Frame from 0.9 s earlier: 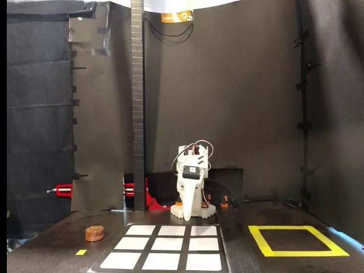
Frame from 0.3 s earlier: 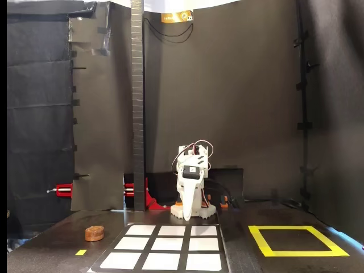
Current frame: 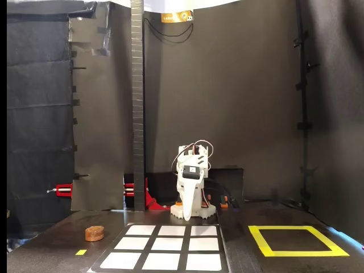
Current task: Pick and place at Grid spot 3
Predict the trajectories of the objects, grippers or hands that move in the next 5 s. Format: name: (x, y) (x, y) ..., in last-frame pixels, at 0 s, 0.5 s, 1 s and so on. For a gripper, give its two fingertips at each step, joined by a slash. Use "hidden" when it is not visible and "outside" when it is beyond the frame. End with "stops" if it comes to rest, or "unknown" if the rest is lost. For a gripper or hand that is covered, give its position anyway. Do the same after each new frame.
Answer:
brown wooden disc: (94, 234) (94, 234) (94, 234) (94, 234) (94, 234) (94, 234) (94, 234) (94, 234) (94, 234) (94, 234) (104, 213)
gripper: (179, 212)/(179, 212) (180, 212)/(180, 212) (173, 200)/(173, 200) (166, 213)/(166, 213) (137, 210)/(137, 210) (92, 201)/(92, 201) (83, 204)/(92, 211) (80, 215)/(95, 225) (74, 240)/(89, 253) (79, 242)/(87, 248) (86, 222)/(94, 227)

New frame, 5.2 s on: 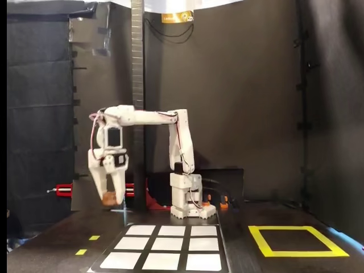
brown wooden disc: (111, 198) (135, 192) (174, 197) (155, 207) (137, 219) (123, 247) (121, 254) stops
gripper: (97, 202)/(105, 207) (123, 198)/(130, 202) (162, 205)/(160, 208) (160, 205)/(154, 208) (120, 231)/(118, 237) (107, 261)/(105, 271) (108, 260)/outside (120, 237)/(118, 254) (156, 212)/(143, 214) (159, 206)/(159, 206) (170, 188)/(170, 188)

